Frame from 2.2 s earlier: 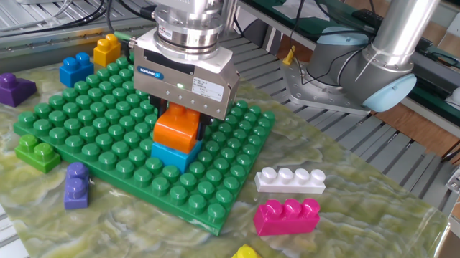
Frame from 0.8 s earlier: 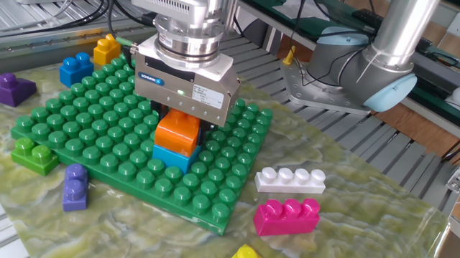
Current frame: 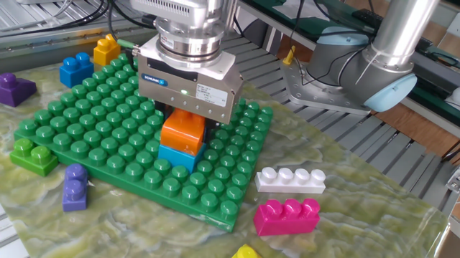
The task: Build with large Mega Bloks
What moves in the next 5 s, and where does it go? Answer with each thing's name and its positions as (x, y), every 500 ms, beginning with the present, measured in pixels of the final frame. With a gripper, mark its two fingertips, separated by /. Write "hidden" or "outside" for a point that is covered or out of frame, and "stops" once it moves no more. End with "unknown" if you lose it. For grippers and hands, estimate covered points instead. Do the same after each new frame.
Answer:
gripper: (166, 128)/(206, 144) (164, 125)/(215, 140) (167, 116)/(219, 134) (170, 105)/(221, 126) (169, 100)/(221, 123) (166, 97)/(222, 122) (164, 93)/(224, 120) (163, 93)/(221, 120) (163, 95)/(212, 119) (167, 96)/(203, 116) (175, 97)/(198, 111)

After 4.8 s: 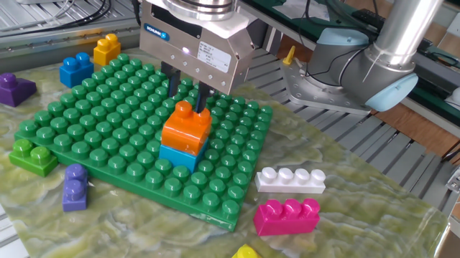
gripper: (172, 97)/(198, 113) (179, 98)/(197, 109) (185, 101)/(192, 104) (184, 102)/(195, 107) (183, 102)/(197, 109) (182, 105)/(196, 112) (182, 107)/(196, 114) stops

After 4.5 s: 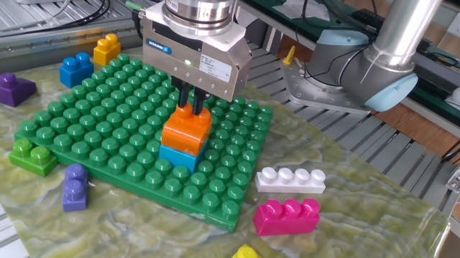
gripper: (181, 108)/(196, 115) (180, 109)/(196, 116) (180, 110)/(196, 117) (179, 110)/(195, 118) (179, 111)/(195, 119) (178, 112)/(194, 120) (177, 116)/(193, 124) (175, 120)/(192, 127) (175, 122)/(192, 130) (176, 124)/(193, 132) (177, 125)/(194, 133)

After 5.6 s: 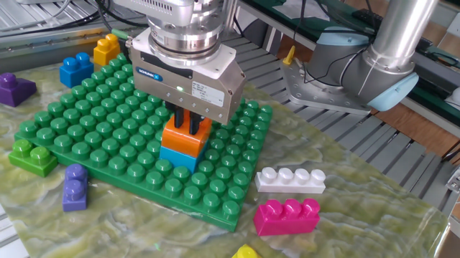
gripper: (178, 128)/(193, 135) (177, 129)/(193, 136) (176, 129)/(192, 137) (172, 127)/(188, 135) (163, 129)/(180, 137) (148, 133)/(163, 141) (141, 134)/(154, 141) (132, 137)/(149, 147) (111, 151)/(128, 162) (87, 163)/(105, 174) (75, 159)/(94, 170)

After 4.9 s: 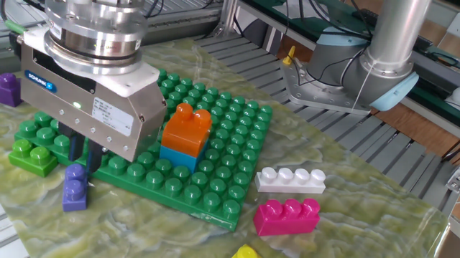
lavender two-stud block: (75, 188) (75, 188) (75, 188) (75, 188) (75, 188) (75, 188) (76, 188) (82, 193) stops
gripper: (73, 161)/(92, 172) (82, 154)/(99, 165) (75, 155)/(92, 166) (41, 165)/(59, 176) (25, 175)/(44, 185) (24, 181)/(44, 189) (34, 188)/(54, 194) (57, 199)/(78, 204) (61, 204)/(83, 214) (51, 196)/(89, 212) (38, 184)/(96, 207)

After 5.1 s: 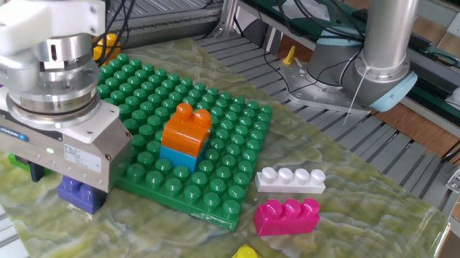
gripper: (36, 181)/(97, 206) (41, 179)/(98, 205) (46, 180)/(100, 208) (50, 181)/(102, 211) (50, 183)/(101, 214) (52, 183)/(102, 214) (51, 182)/(101, 214) (51, 184)/(101, 216) (49, 185)/(98, 216) (44, 182)/(94, 215) (38, 178)/(88, 215)

